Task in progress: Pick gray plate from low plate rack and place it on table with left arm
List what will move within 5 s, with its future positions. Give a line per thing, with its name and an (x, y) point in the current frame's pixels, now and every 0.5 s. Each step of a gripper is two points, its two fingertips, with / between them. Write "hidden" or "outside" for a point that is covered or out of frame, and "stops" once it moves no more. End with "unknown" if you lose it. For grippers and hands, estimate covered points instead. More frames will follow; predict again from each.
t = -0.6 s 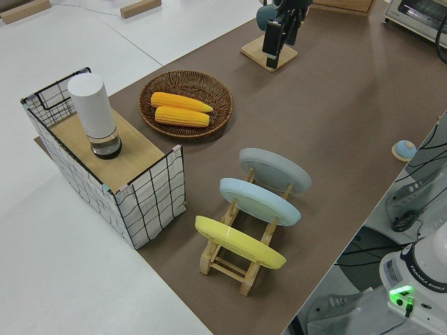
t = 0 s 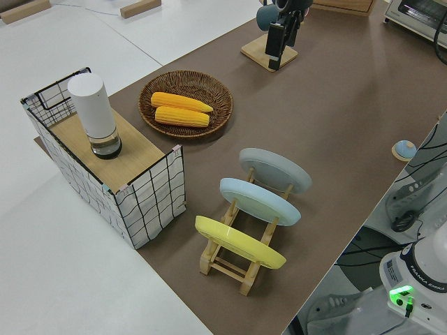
gray plate: (275, 171) (275, 171) (275, 171) (275, 171) (275, 171) (275, 171) (275, 170) (275, 169) (277, 161) (280, 148) (290, 129)
black robot gripper: (274, 68)/(290, 45) (271, 86)/(288, 68) (268, 103)/(285, 90) (267, 132)/(286, 124) (267, 157)/(286, 150) (265, 166)/(282, 155) (266, 169)/(280, 156) (271, 164)/(281, 152) (276, 154)/(283, 143) (280, 141)/(287, 130) (288, 125)/(295, 117)

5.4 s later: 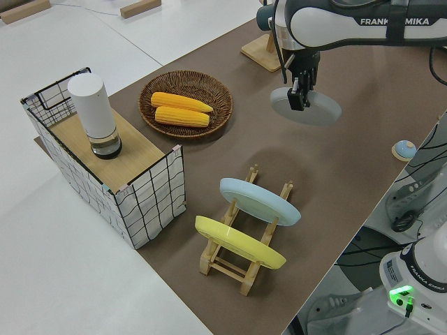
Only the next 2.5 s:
gray plate: (306, 107) (309, 115) (311, 122) (311, 127) (310, 131) (310, 134)
black robot gripper: (298, 110)/(307, 106) (303, 121)/(311, 117) (306, 130)/(314, 125) (292, 124)/(300, 115) (277, 118)/(287, 105) (270, 115)/(279, 100)

